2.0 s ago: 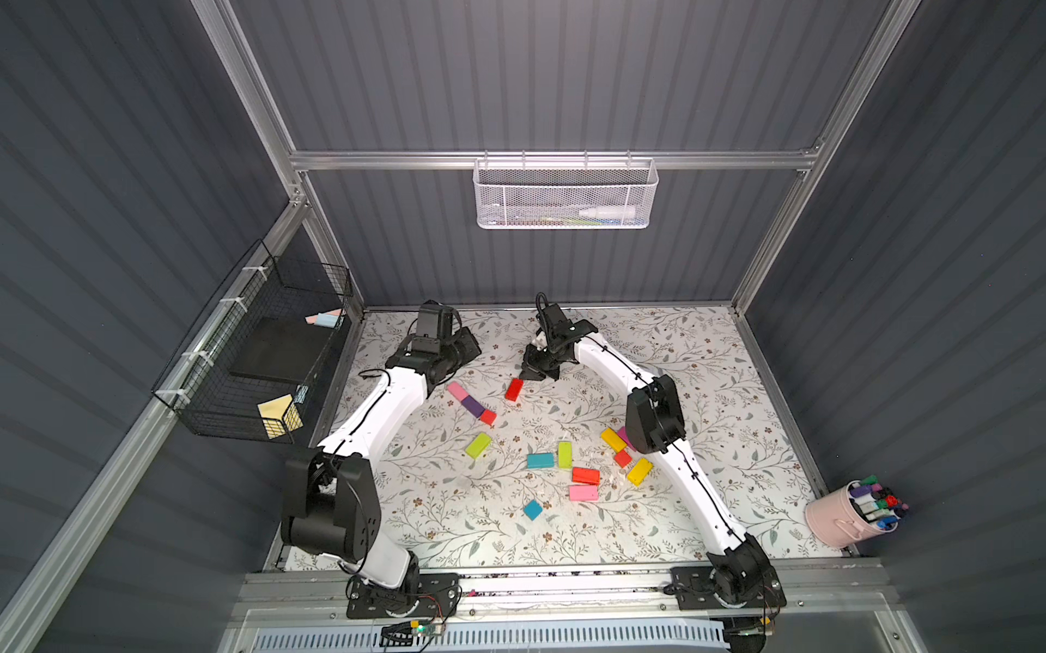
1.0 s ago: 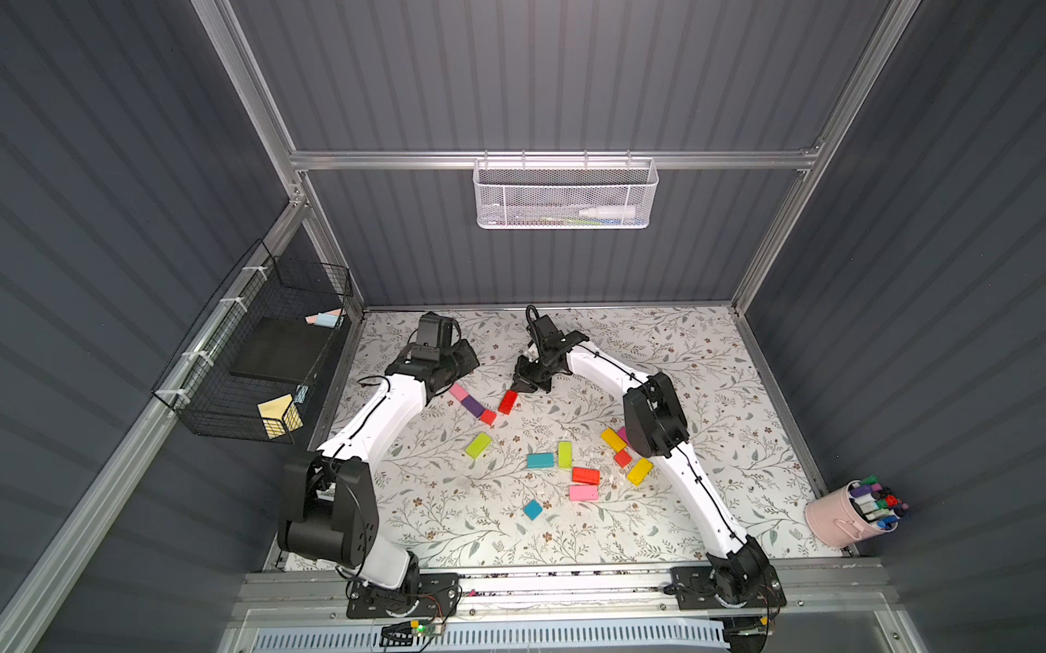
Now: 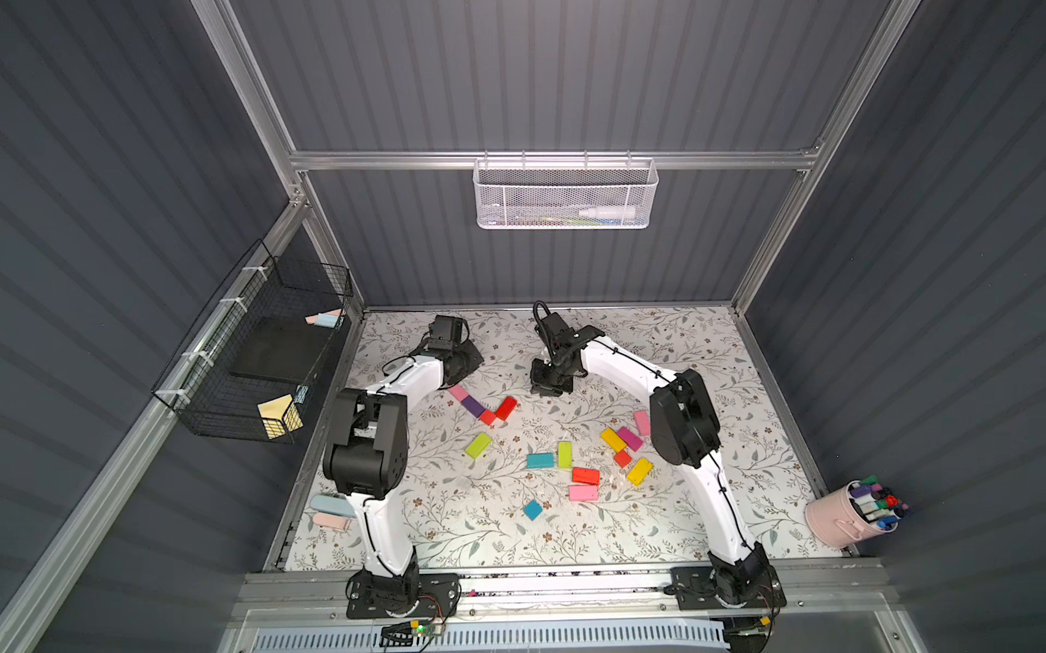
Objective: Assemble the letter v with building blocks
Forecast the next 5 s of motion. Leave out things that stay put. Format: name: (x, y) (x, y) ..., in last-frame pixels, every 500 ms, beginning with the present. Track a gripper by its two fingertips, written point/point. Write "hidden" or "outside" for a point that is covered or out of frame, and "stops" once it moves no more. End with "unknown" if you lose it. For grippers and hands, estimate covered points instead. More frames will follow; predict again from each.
robot's left gripper: (470, 362)/(474, 360) (438, 352)/(441, 349) (434, 362)/(437, 359) (435, 375)/(438, 372) (435, 376)/(438, 373) (436, 374)/(439, 371) (440, 350)/(453, 341) (473, 304)/(503, 307) (485, 341)/(507, 355) (507, 377)/(526, 392) (503, 387)/(522, 400)
robot's right gripper: (530, 393)/(538, 395) (520, 407)/(531, 410) (516, 416)/(523, 418) (509, 419)/(517, 421) (504, 413)/(511, 415) (514, 409)/(527, 411) (525, 383)/(545, 386) (583, 360)/(607, 369) (574, 377)/(595, 385) stops

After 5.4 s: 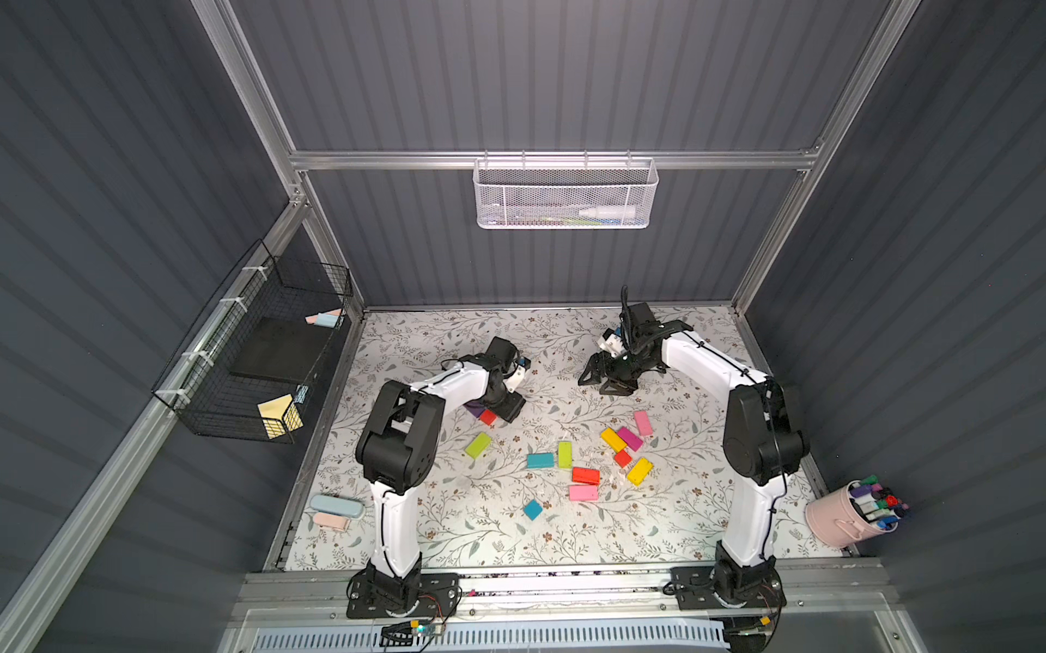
robot's left gripper: (499, 403)/(518, 415) (504, 401)/(518, 410) (499, 395)/(509, 400) (497, 393)/(507, 398) (497, 393)/(506, 398) (500, 394)/(510, 399) (500, 395)/(510, 400) (497, 395)/(508, 400) (496, 396)/(506, 401) (494, 395)/(504, 400) (477, 383)/(510, 397)
robot's right gripper: (578, 383)/(598, 392) (579, 384)/(598, 392) (579, 386)/(599, 394) (580, 386)/(599, 395) (580, 386)/(599, 395) (564, 388)/(583, 396) (559, 390)/(578, 396) (559, 391)/(578, 398) stops

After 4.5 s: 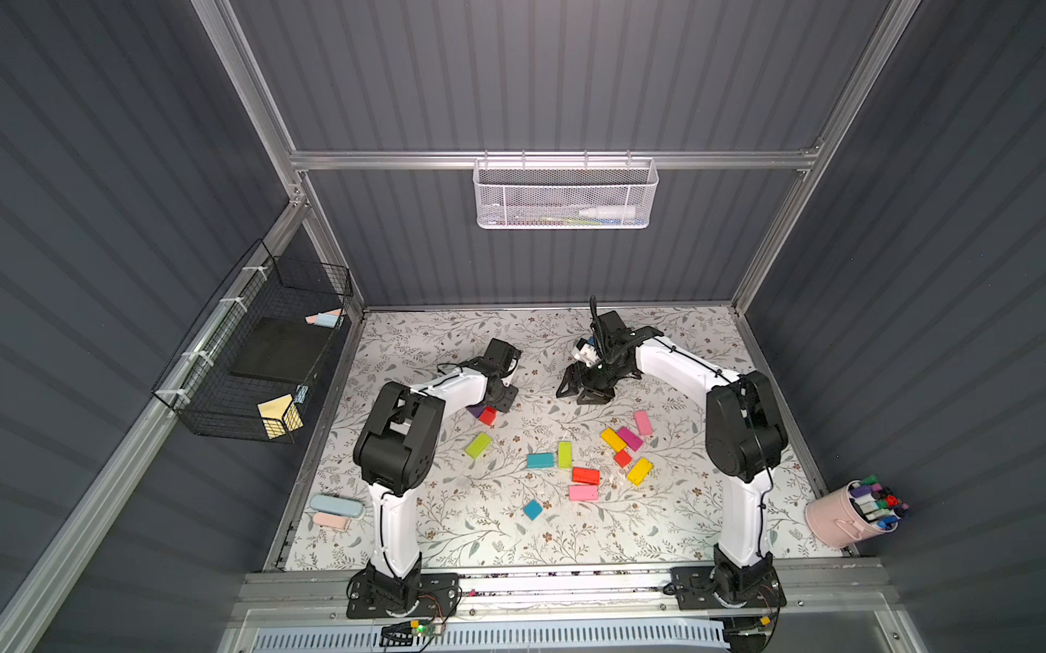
robot's left gripper: (493, 395)/(503, 400) (476, 381)/(509, 395) (437, 362)/(474, 360) (448, 383)/(473, 379) (446, 384)/(472, 378) (440, 384)/(466, 377) (440, 385)/(466, 378) (437, 385)/(464, 378) (425, 330)/(460, 320) (405, 306)/(447, 295) (407, 321)/(450, 312)
robot's right gripper: (556, 396)/(575, 403) (550, 395)/(570, 401) (524, 417)/(528, 418) (504, 427)/(504, 427) (495, 421)/(496, 421) (494, 422)/(494, 422) (490, 421)/(491, 422) (493, 422)/(493, 422) (494, 392)/(504, 393) (475, 432)/(504, 425) (483, 435)/(517, 430)

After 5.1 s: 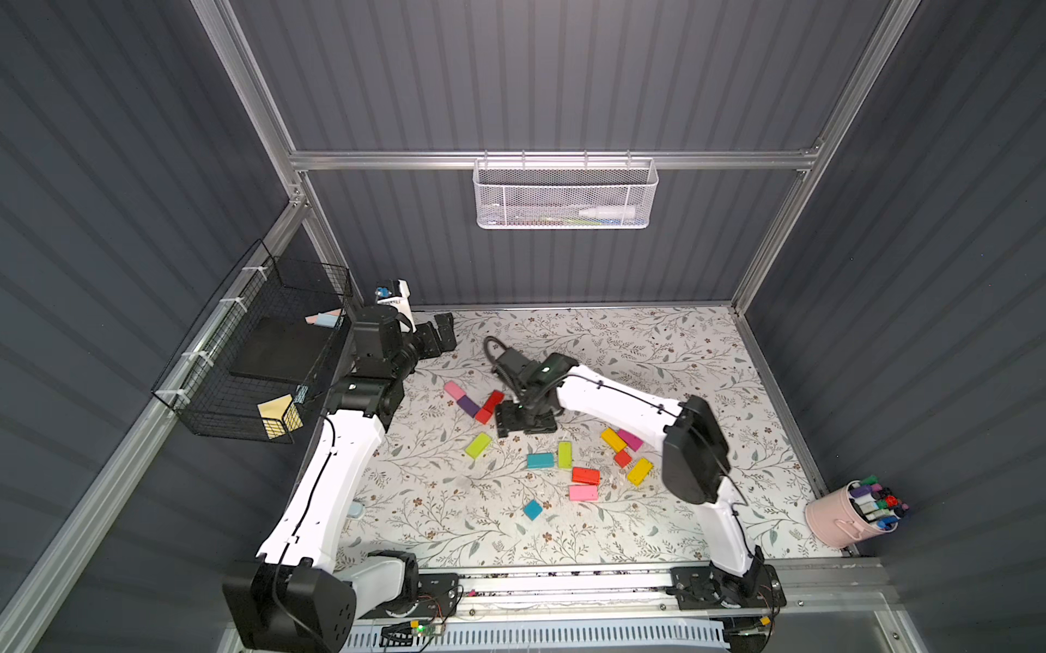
lime green block: (477, 444) (477, 444) (477, 444) hidden (477, 444) (477, 444) (480, 447) (500, 455) hidden hidden (507, 359)
robot's left gripper: (410, 325)/(453, 317) (474, 392)/(512, 393) (483, 431)/(522, 435) (471, 445)/(511, 447) (457, 449)/(494, 448) (466, 440)/(500, 442) (476, 442)/(499, 445) (496, 450)/(507, 452) (523, 370)/(535, 372) (503, 359)/(513, 364) (508, 356)/(517, 361)
robot's right gripper: (499, 433)/(532, 430) (566, 370)/(593, 380) (556, 386)/(580, 397) (565, 387)/(588, 399) (567, 385)/(588, 397) (573, 387)/(593, 400) (575, 386)/(595, 400) (575, 386)/(595, 400) (576, 384)/(596, 398) (573, 382)/(595, 397) (570, 378)/(596, 396)

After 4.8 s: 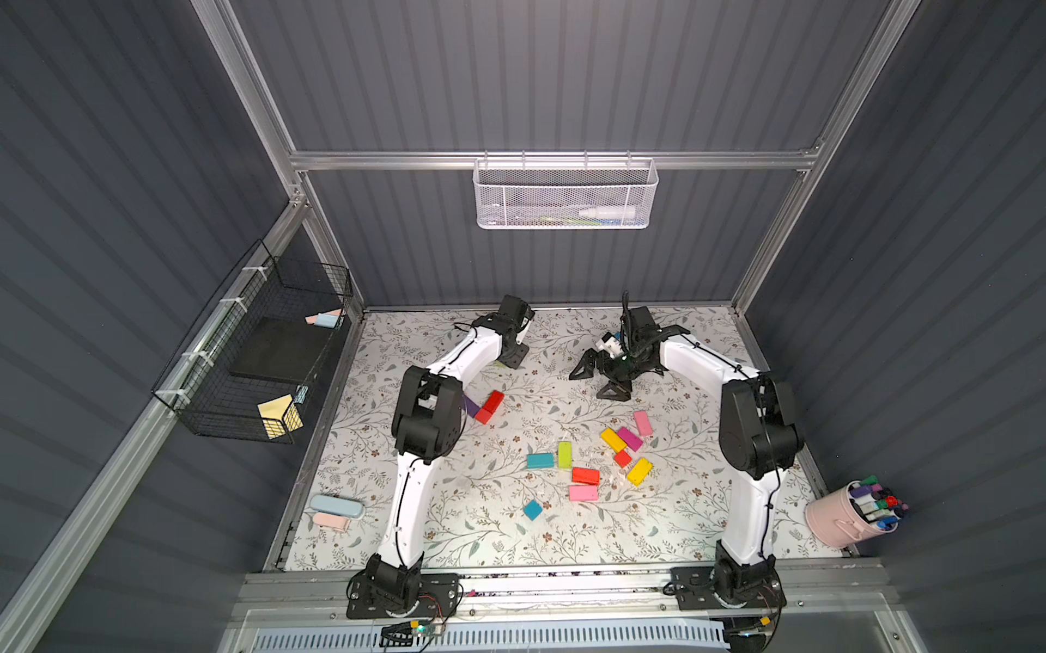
robot's left gripper: (503, 351)/(513, 357) (507, 366)/(516, 371) (508, 370)/(517, 375) (507, 373)/(516, 377) (506, 377)/(515, 381) stops

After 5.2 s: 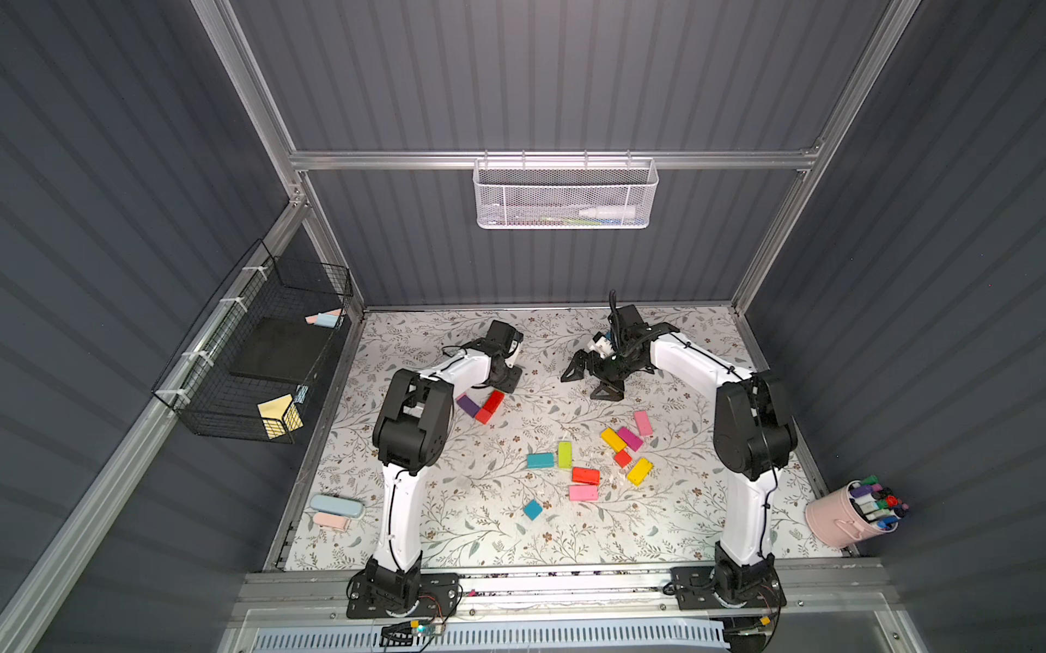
lime green block: (564, 454) (564, 454) (564, 454) (564, 454) (564, 454) (564, 454) (564, 454) (564, 451) (556, 430) (550, 431) (547, 434)
robot's left gripper: (499, 380)/(511, 385) (485, 373)/(515, 383) (470, 326)/(508, 333) (470, 318)/(510, 321) (498, 347)/(536, 351) (493, 349)/(532, 351) (484, 346)/(524, 346) (486, 348)/(525, 348) (477, 346)/(516, 344) (442, 338)/(478, 328) (445, 340)/(480, 330)
robot's right gripper: (561, 381)/(589, 397) (561, 380)/(588, 396) (561, 386)/(589, 400) (568, 400)/(602, 403) (548, 459)/(576, 447) (559, 459)/(580, 455) (554, 455)/(571, 453) (561, 457)/(572, 455) (551, 432)/(562, 428) (540, 434)/(549, 429) (535, 438)/(555, 428)

